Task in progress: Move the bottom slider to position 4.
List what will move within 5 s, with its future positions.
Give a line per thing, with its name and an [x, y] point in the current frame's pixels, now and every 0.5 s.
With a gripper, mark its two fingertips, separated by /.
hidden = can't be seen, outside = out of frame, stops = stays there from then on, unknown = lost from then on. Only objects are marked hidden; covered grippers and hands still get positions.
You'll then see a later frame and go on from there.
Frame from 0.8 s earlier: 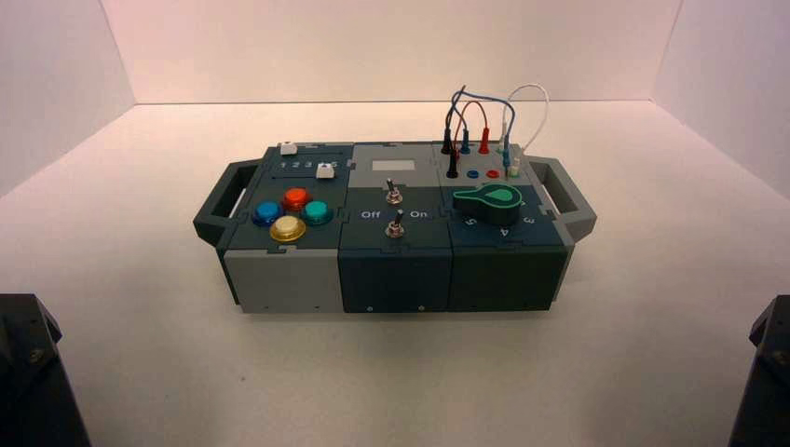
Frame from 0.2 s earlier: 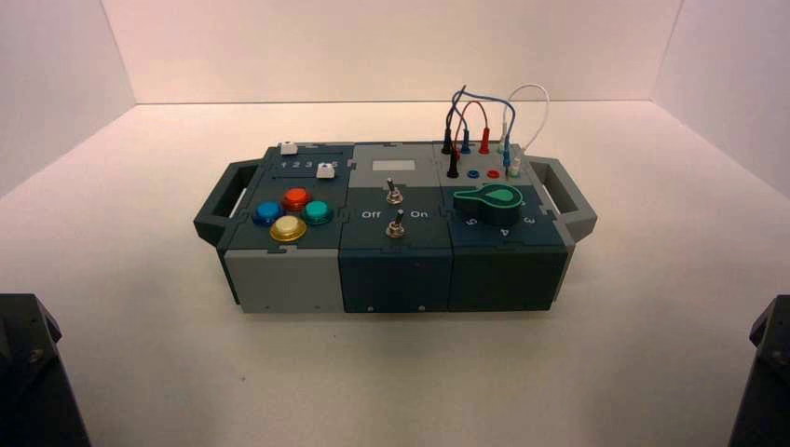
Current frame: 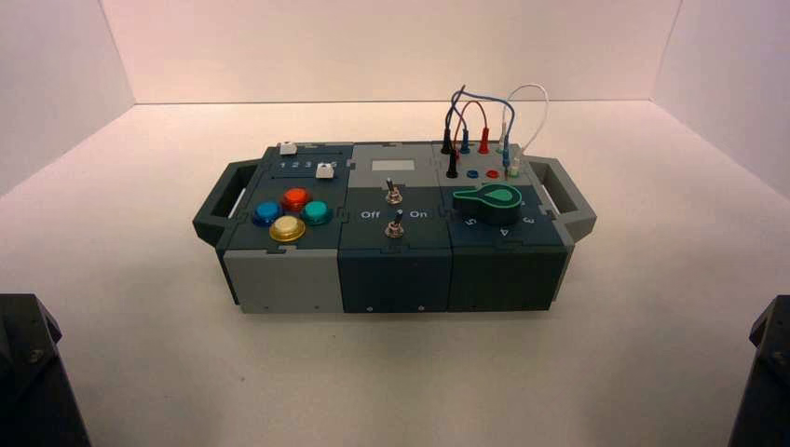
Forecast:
left gripper: outside [238, 27]/[242, 19] [282, 77]/[286, 69] [316, 98]/[321, 91] [340, 136]/[344, 130] [352, 172]/[355, 167] [354, 178]/[358, 173] [347, 169]/[350, 164] [341, 165]/[345, 160] stops
right gripper: outside [578, 2]/[575, 0] outside [536, 23]/[531, 15] [517, 47]/[511, 38] [506, 56]/[500, 47] stops

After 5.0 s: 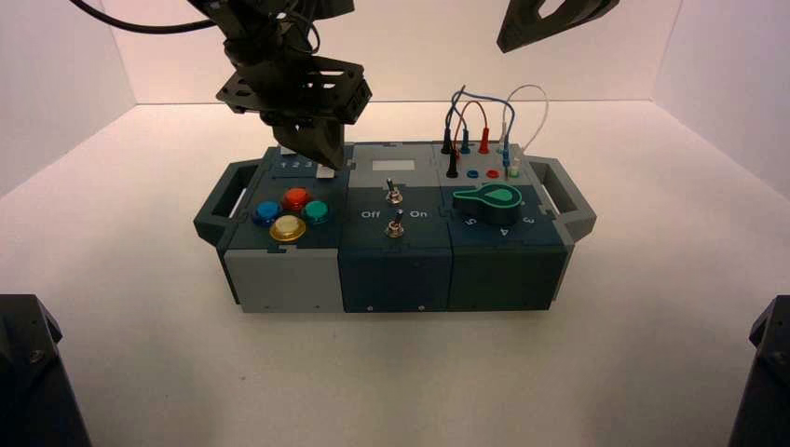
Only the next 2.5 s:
left gripper: [338, 170]/[342, 165] [336, 172]/[340, 167] [333, 173]/[337, 168] [332, 174]/[336, 169] [331, 177]/[335, 172] [352, 120]/[356, 115]

